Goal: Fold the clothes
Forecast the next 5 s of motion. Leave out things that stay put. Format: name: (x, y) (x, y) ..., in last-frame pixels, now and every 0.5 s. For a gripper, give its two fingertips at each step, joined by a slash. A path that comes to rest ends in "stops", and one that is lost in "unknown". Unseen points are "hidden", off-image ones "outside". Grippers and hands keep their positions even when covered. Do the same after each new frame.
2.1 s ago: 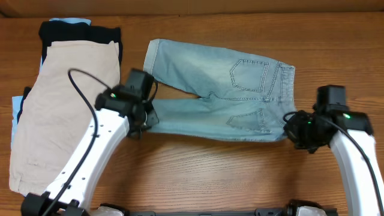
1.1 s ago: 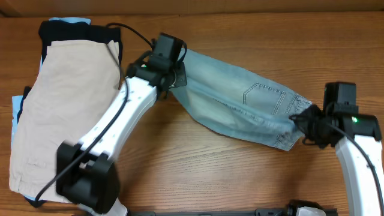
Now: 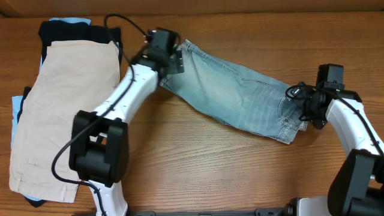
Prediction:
light blue denim shorts: (233, 96) (232, 96) (232, 96) (228, 97) (219, 99) (208, 96) (215, 97) (239, 92) (209, 86) (197, 82) (212, 94)
robot's left gripper: (145, 64)/(172, 61) (145, 60)/(169, 65) (160, 72)/(179, 78) (161, 91)/(162, 91) (139, 103)/(160, 100) (135, 81)/(158, 79) (135, 79)/(158, 78) (135, 81)/(157, 81) (135, 81)/(157, 81) (136, 76)/(157, 76) (154, 73)/(169, 73)
robot's right gripper: (291, 98)/(312, 117) (278, 100)/(300, 115) (278, 100)/(300, 115) (281, 105)/(300, 119) (285, 101)/(302, 115) (272, 109)/(276, 111) (281, 110)/(281, 111) (300, 77)/(301, 78) (214, 69)/(215, 69) (207, 70)/(208, 70) (257, 82)/(258, 83)

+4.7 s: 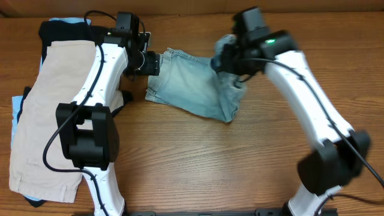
light blue denim shorts: (199, 81) (221, 103) (238, 100) (236, 100) (236, 100) (236, 100) (234, 99) (213, 102) (205, 106) (203, 104) (200, 103)
robot's left gripper: (140, 70)/(159, 70) (164, 80)/(174, 80) (176, 88)/(176, 88) (161, 86)/(176, 86) (181, 105)/(181, 105) (175, 110)/(175, 110) (174, 109)/(174, 109) (174, 109)/(175, 109) (174, 110)/(174, 110) (134, 95)/(150, 91) (125, 76)/(148, 71)
robot's right gripper: (226, 66)/(226, 66) (268, 89)/(269, 89) (282, 72)/(283, 72) (280, 70)/(281, 71) (280, 71)/(281, 71) (280, 71)/(280, 71) (272, 70)/(273, 70) (207, 84)/(208, 84) (170, 95)/(191, 96) (212, 94)/(235, 99) (220, 126)/(243, 129)

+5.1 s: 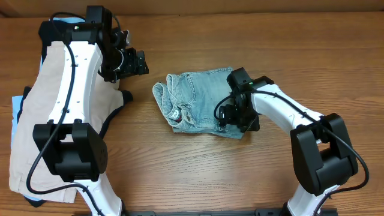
light blue denim shorts: (200, 103) (229, 93) (227, 93) (226, 94) (242, 78) (284, 56) (316, 40) (317, 32) stops
robot's left gripper: (125, 76)/(148, 71) (125, 75)/(148, 71) (126, 75)/(149, 71) (126, 75)/(149, 71) (126, 75)/(149, 71) (127, 75)/(150, 71) (134, 71)/(157, 69) (135, 70)/(158, 68) (132, 72)/(159, 69) stops
robot's right gripper: (223, 126)/(245, 129) (263, 98)/(286, 112) (238, 98)/(258, 113) (229, 116)/(244, 124) (243, 100)/(245, 101) (308, 66)/(309, 68) (313, 52)/(314, 54) (313, 26)/(320, 45) (325, 12)/(337, 35) (359, 6)/(374, 31) (361, 19)/(379, 38)

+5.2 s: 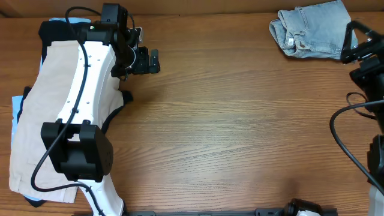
robot's left gripper: (131, 72)/(159, 69) (131, 72)/(159, 69) (131, 72)/(159, 69) (131, 72)/(159, 69) (131, 72)/(159, 69) (131, 72)/(159, 69) (121, 66)/(151, 65) (87, 38)/(126, 39) (102, 104)/(136, 106) (98, 123)/(132, 123) (93, 129)/(126, 126)
robot's right gripper: (351, 25)/(367, 46) (306, 73)/(325, 80) (295, 107)/(320, 115) (284, 119)/(309, 124) (279, 120)/(306, 123) stops

